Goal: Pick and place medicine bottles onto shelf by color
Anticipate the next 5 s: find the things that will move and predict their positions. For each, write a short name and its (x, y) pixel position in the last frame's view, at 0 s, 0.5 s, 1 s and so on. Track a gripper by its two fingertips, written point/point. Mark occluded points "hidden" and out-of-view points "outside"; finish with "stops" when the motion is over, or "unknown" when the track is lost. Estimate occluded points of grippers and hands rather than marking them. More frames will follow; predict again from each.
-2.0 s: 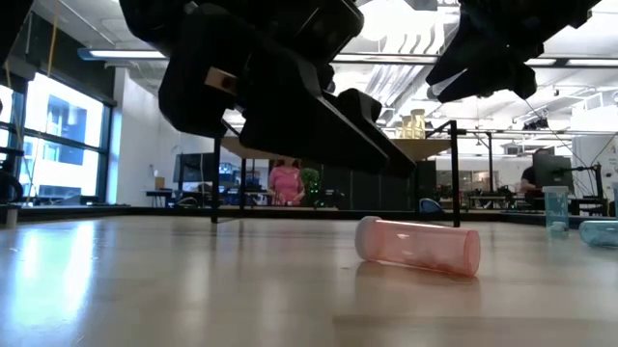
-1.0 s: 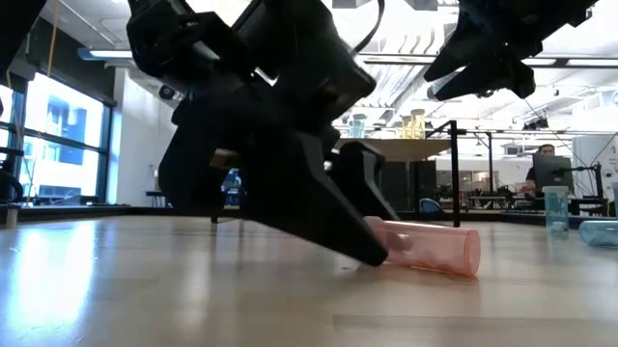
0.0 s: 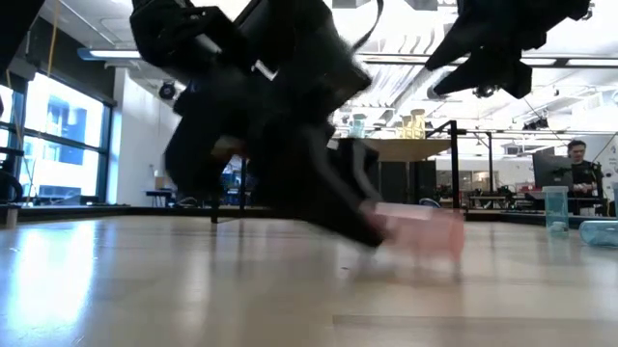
pink medicine bottle: (410, 227) (369, 177) (338, 136) (331, 114) (337, 104) (339, 100) (341, 99) (340, 100) (339, 100) (337, 93) (340, 101)
robot's left gripper: (392, 243)/(377, 248) (363, 177)/(353, 182) (326, 135)/(317, 140) (325, 117)/(315, 127) (337, 99)/(326, 111) (337, 97)/(325, 110) (340, 93)/(328, 107) (339, 94)/(327, 108) (338, 95)/(326, 109) (328, 98)/(316, 118) (306, 75)/(299, 87)
robot's right gripper: (428, 71)/(435, 93) (432, 64)/(436, 88) (396, 63)/(399, 90) (376, 73)/(376, 100) (360, 90)/(359, 120) (350, 91)/(347, 124) (343, 98)/(342, 128) (343, 104)/(343, 119) (341, 103)/(340, 118) (340, 96)/(339, 110) (342, 105)/(342, 117)

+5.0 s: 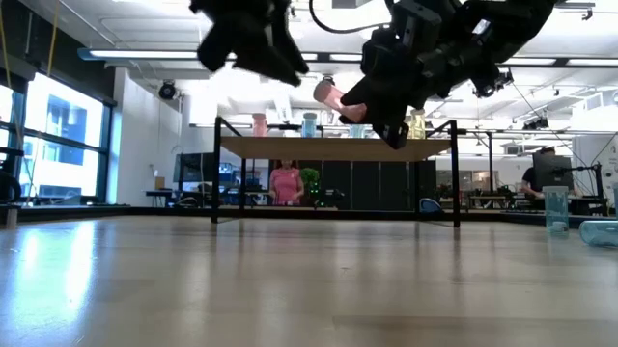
pink medicine bottle: (340, 101) (325, 88) (311, 75) (265, 99) (257, 91) (253, 85) (253, 83) (252, 82) (251, 92) (244, 108) (245, 80)
robot's left gripper: (306, 75)/(299, 87) (281, 51)/(276, 41) (272, 54)/(266, 34) (262, 80)/(253, 61) (253, 90)/(243, 71) (258, 82)/(248, 65) (255, 81)/(248, 70) (255, 81)/(248, 71) (252, 89)/(246, 81) (243, 103)/(240, 97) (244, 76)/(243, 73)
robot's right gripper: (342, 105)/(342, 117) (325, 96)/(325, 104) (309, 86)/(310, 94) (262, 110)/(264, 118) (251, 98)/(253, 106) (249, 91)/(252, 100) (249, 91)/(252, 100) (249, 91)/(253, 101) (253, 88)/(260, 107) (273, 53)/(278, 74) (304, 63)/(310, 78)

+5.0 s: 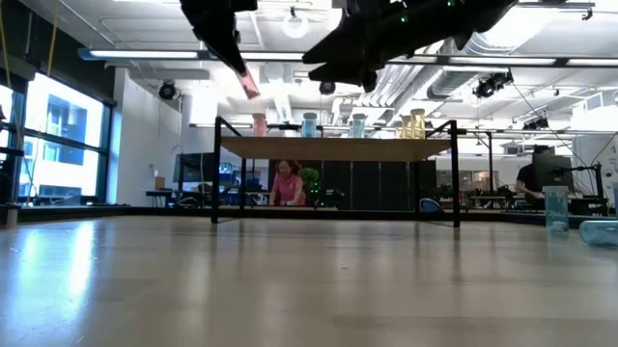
pink medicine bottle: (245, 80) (245, 60) (248, 78) (251, 95) (255, 110) (256, 120) stops
robot's left gripper: (244, 76)/(243, 73) (242, 56)/(244, 54) (249, 64)/(251, 61) (250, 93)/(250, 89) (254, 106)/(254, 103) (254, 121)/(255, 118) (253, 122)/(253, 120) (253, 122)/(253, 118) (251, 114)/(251, 111) (250, 85)/(249, 80) (256, 49)/(252, 38)
robot's right gripper: (304, 63)/(310, 78) (314, 87)/(321, 99) (317, 93)/(323, 104) (317, 95)/(324, 105) (317, 95)/(324, 105) (317, 95)/(324, 106) (317, 95)/(324, 106) (317, 95)/(324, 106) (317, 95)/(324, 106) (321, 88)/(327, 99) (357, 54)/(360, 67)

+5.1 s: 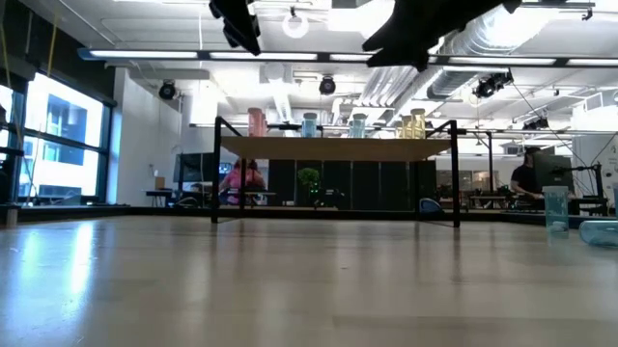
teal medicine bottle: (556, 209) (556, 209) (556, 209) (556, 209) (556, 209) (555, 209) (549, 212) (540, 226) stops
robot's left gripper: (256, 53)/(253, 42) (264, 78)/(260, 68) (281, 100)/(276, 90) (284, 97)/(278, 88) (284, 97)/(279, 88) (284, 97)/(279, 88) (284, 97)/(279, 88) (288, 93)/(283, 83) (290, 91)/(285, 80) (289, 91)/(285, 81) (288, 89)/(285, 75)
robot's right gripper: (364, 51)/(367, 65) (395, 82)/(398, 97) (444, 131)/(453, 143) (503, 158)/(523, 163) (524, 159)/(547, 159) (532, 171)/(557, 170) (535, 193)/(563, 192) (533, 197)/(560, 197) (510, 188)/(532, 194) (519, 119)/(520, 138) (577, 87)/(551, 117)

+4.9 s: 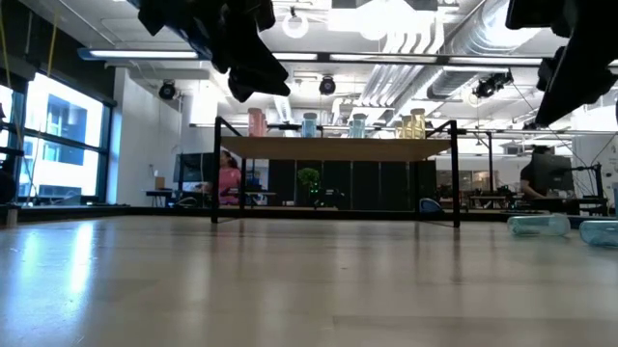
teal medicine bottle: hidden hidden hidden hidden hidden hidden hidden (418, 24) (381, 24) (375, 54) (370, 109)
robot's left gripper: (288, 92)/(286, 79) (283, 72)/(276, 53) (280, 67)/(273, 44) (283, 74)/(280, 55) (284, 75)/(281, 56) (284, 75)/(281, 56) (284, 76)/(281, 57) (287, 82)/(285, 72) (290, 78)/(287, 69) (305, 51)/(303, 42) (299, 72)/(299, 67)
robot's right gripper: (556, 99)/(542, 125) outside outside outside outside outside outside outside/(445, 8) (375, 6)/(374, 8) (369, 27)/(372, 30) (368, 93)/(372, 97)

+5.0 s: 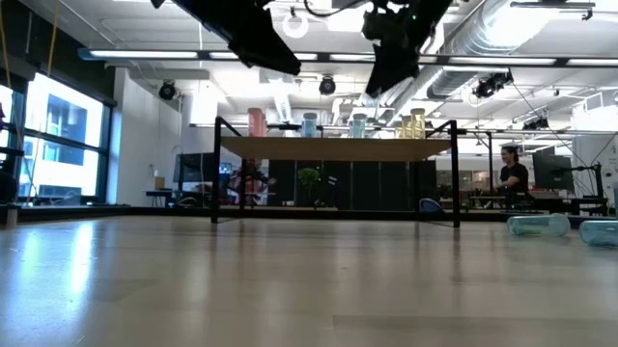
teal medicine bottle: (370, 109) (362, 103) (359, 96) (360, 106) (361, 116) (362, 123) (369, 101) (366, 111) (360, 123) stops
robot's left gripper: (299, 72)/(299, 67) (294, 81)/(296, 79) (291, 86)/(293, 84) stops
robot's right gripper: (368, 93)/(372, 97) (359, 91)/(363, 95) (356, 83)/(359, 88) (358, 111)/(362, 113) (359, 113)/(362, 115) (358, 112)/(362, 114) (369, 81)/(372, 85) (362, 95)/(366, 99) (357, 112)/(361, 115) stops

